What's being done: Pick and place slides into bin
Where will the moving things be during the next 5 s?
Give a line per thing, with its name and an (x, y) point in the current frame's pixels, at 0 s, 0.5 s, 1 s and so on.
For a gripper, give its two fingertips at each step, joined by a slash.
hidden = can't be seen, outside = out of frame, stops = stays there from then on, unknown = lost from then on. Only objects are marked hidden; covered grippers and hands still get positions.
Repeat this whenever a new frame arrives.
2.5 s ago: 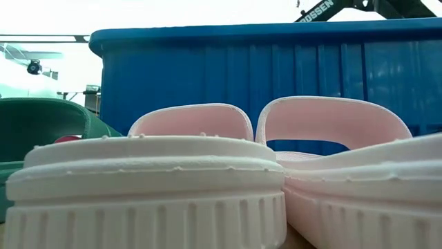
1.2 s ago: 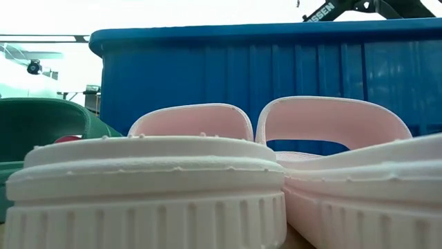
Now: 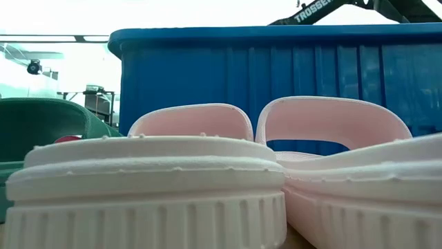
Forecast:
left gripper: outside outside outside outside outside (173, 50)/(224, 43) (175, 50)/(222, 44) (178, 50)/(222, 44) (192, 48)/(226, 43) (204, 45)/(225, 42) (198, 43)/(221, 39)
right gripper: (249, 97)/(266, 97) (254, 82)/(273, 82) (256, 69)/(276, 69) (257, 66)/(277, 66) (258, 63)/(277, 63) (259, 61)/(278, 61) (259, 61)/(278, 61) (259, 61)/(278, 61) (259, 61)/(277, 61) (259, 61)/(275, 61) (258, 53)/(270, 53)

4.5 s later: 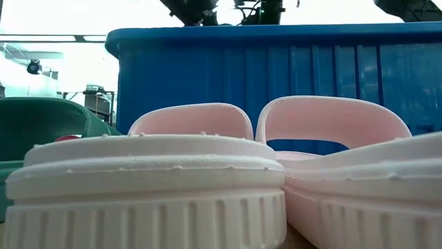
dark slide sandal: hidden (238, 36) (231, 28) (256, 1) hidden hidden hidden hidden hidden hidden (240, 28)
left gripper: (204, 45)/(225, 42) (198, 43)/(221, 39) (181, 38)/(211, 33) outside outside outside outside outside outside outside outside
right gripper: (259, 61)/(275, 61) (258, 53)/(270, 53) (253, 32)/(261, 32) outside outside outside outside outside outside outside (246, 24)/(256, 25)

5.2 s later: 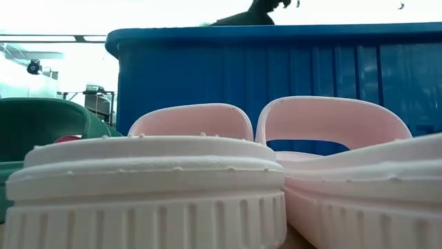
right gripper: (246, 24)/(256, 25) (278, 56)/(290, 56) (298, 82)/(311, 82) (298, 100)/(314, 100) (292, 100)/(314, 100) (283, 93)/(307, 93) (278, 74)/(302, 74) (277, 29)/(306, 29) outside (294, 3)/(327, 1) (289, 8)/(317, 6)

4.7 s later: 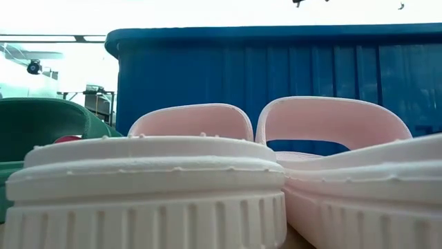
right gripper: (294, 3)/(327, 1) (286, 12)/(311, 10) (278, 20)/(294, 20) (274, 26)/(285, 26) stops

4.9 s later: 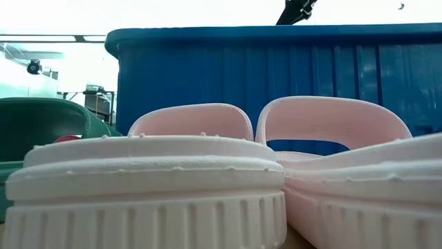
left gripper: outside outside outside (219, 52)/(230, 51) (213, 74)/(224, 73) (208, 82)/(219, 81) (196, 86)/(207, 85) (186, 102)/(199, 101) (178, 106)/(203, 105) (175, 107)/(208, 106) (172, 81)/(204, 78)

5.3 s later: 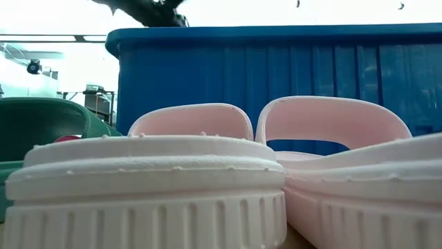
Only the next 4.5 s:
left gripper: (169, 55)/(199, 50) outside outside outside outside outside (30, 46)/(53, 46) (59, 52)/(78, 59) (29, 68)/(60, 79) (18, 99)/(54, 101)
right gripper: outside outside outside (295, 1)/(299, 3) (296, 6)/(299, 8) (295, 15)/(299, 17) (294, 22)/(299, 25) stops

